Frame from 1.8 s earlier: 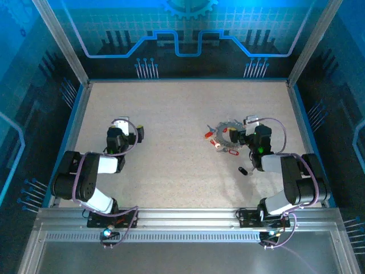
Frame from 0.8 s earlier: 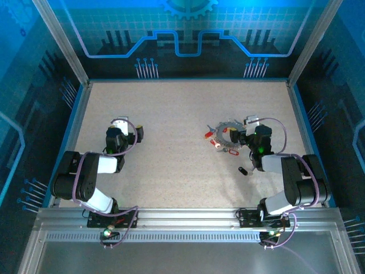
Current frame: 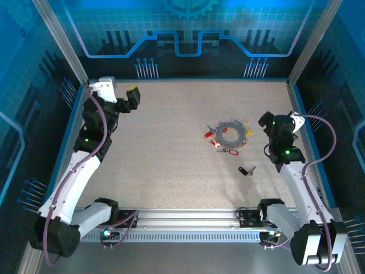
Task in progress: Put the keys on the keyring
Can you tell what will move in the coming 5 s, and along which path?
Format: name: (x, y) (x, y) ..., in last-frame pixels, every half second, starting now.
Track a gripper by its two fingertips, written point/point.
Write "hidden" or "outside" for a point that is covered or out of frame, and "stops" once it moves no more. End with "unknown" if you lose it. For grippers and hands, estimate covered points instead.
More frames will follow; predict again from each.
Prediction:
robot's left gripper: (111, 87)/(134, 87) (126, 109)/(147, 109) (127, 109)/(147, 109) (129, 109)/(150, 111) (131, 110)/(152, 112) (132, 110)/(153, 113) (133, 110)/(154, 113) (134, 111)/(155, 114) stops
robot's right gripper: (269, 116)/(286, 131) (242, 134)/(253, 141) (230, 142)/(239, 146) (227, 141)/(239, 145) (228, 141)/(240, 145) (223, 139)/(235, 143) (220, 139)/(232, 142) (234, 143)/(239, 145) (237, 145)/(242, 146) (236, 142)/(243, 144) (232, 140)/(241, 143)

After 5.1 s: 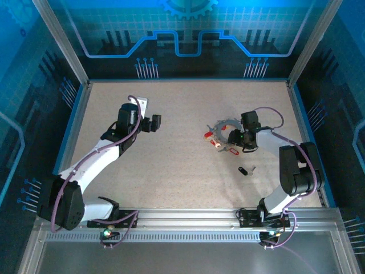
robot's left gripper: (136, 112)/(157, 116) (137, 112)/(157, 116) (138, 112)/(158, 117) (139, 112)/(159, 117) (140, 114)/(160, 119) (141, 114)/(161, 119) (144, 114)/(163, 121) (145, 115)/(164, 122) (147, 117)/(166, 124) (149, 117)/(168, 125) (151, 118)/(169, 127)
robot's right gripper: (232, 140)/(241, 143) (233, 139)/(242, 142) (231, 140)/(241, 142) (229, 139)/(239, 141) (227, 138)/(236, 141) (234, 139)/(239, 140) (238, 145)/(242, 146) (238, 140)/(243, 141) (239, 141)/(242, 141) (241, 141)/(242, 141) (242, 142)/(242, 142)

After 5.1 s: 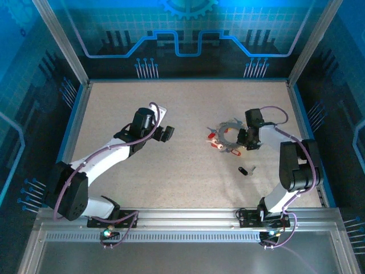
robot's left gripper: (152, 119)/(170, 128) (154, 119)/(171, 129) (156, 120)/(173, 130) (157, 120)/(174, 131) (159, 122)/(175, 133) (160, 123)/(176, 135) (163, 125)/(178, 137) (164, 125)/(179, 138) (165, 126)/(180, 139) (166, 127)/(181, 140) (168, 127)/(182, 141)
robot's right gripper: (242, 143)/(244, 143) (244, 142)/(247, 143) (242, 146)/(246, 148) (240, 148)/(245, 149) (237, 139)/(241, 140) (240, 145)/(244, 146) (239, 145)/(245, 145) (235, 146)/(241, 145) (231, 147)/(235, 146) (228, 148)/(232, 147) (232, 147)/(235, 146)

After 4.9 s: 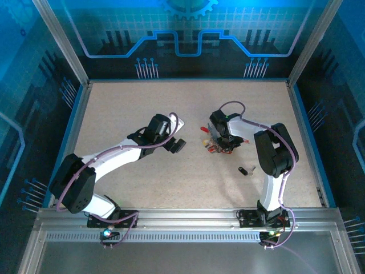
large metal keyring with tagged keys: (224, 135) (223, 134) (216, 130) (207, 139) (197, 152) (191, 157) (190, 158) (190, 159) (188, 160) (187, 162) (186, 163)
robot's left gripper: (167, 127)/(182, 141) (169, 128)/(183, 143) (171, 124)/(185, 141) (179, 121)/(187, 141) (181, 132)/(183, 143) (186, 142)/(186, 147) (189, 147)/(190, 150) (190, 148)/(190, 148) (187, 152)/(187, 152) (183, 152)/(183, 152) (182, 152)/(182, 152)
robot's right gripper: (231, 148)/(234, 146) (234, 145)/(235, 144) (230, 134)/(230, 134) (215, 124)/(215, 124) (202, 137)/(203, 137) (194, 145)/(194, 145) (193, 146)/(193, 146) (191, 147)/(191, 147) (192, 150)/(193, 142) (189, 156)/(190, 148) (187, 152)/(187, 152)

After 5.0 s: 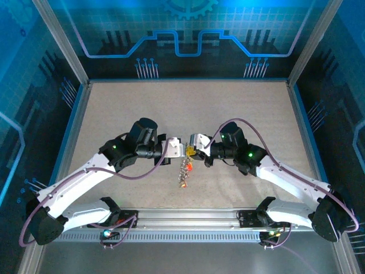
large metal keyring with tagged keys: (186, 163) (188, 162) (188, 162) (184, 162) (185, 163) (184, 164) (188, 167) (187, 169) stops
robot's left gripper: (182, 151)/(182, 152) (181, 144)/(182, 153) (184, 149)/(185, 153) (182, 152)/(182, 152) (181, 152)/(181, 152) (181, 152)/(181, 154) (175, 141)/(178, 160) (184, 152)/(184, 164) (186, 155)/(186, 164) (186, 158)/(186, 164) (185, 160)/(185, 161)
robot's right gripper: (187, 152)/(187, 152) (188, 152)/(188, 152) (187, 151)/(187, 151) (187, 152)/(188, 147) (185, 155)/(186, 150) (184, 153)/(184, 152) (189, 156)/(189, 156) (189, 160)/(189, 160) (189, 162)/(189, 162) (189, 161)/(189, 161) (188, 161)/(188, 157)

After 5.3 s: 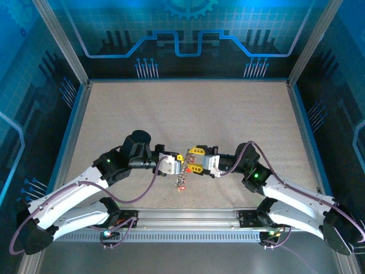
large metal keyring with tagged keys: (185, 170) (184, 168) (183, 166) (188, 169) (193, 170) (202, 154) (232, 121) (250, 116) (265, 112) (268, 110) (269, 110)
robot's left gripper: (183, 160)/(183, 160) (182, 158)/(182, 158) (182, 157)/(182, 157) (179, 139)/(179, 164) (176, 135)/(179, 160) (175, 127)/(183, 151) (195, 131)/(205, 149) (231, 154)/(235, 167) (245, 167)/(246, 176) (249, 170)/(249, 178) (248, 172)/(249, 177)
robot's right gripper: (188, 163)/(189, 152) (187, 163)/(188, 154) (185, 158)/(185, 155) (190, 160)/(190, 160) (196, 160)/(196, 160) (202, 143)/(202, 143) (237, 112)/(237, 112) (261, 103)/(261, 103) (274, 99)/(274, 99) (280, 99)/(280, 99) (281, 100)/(281, 100)

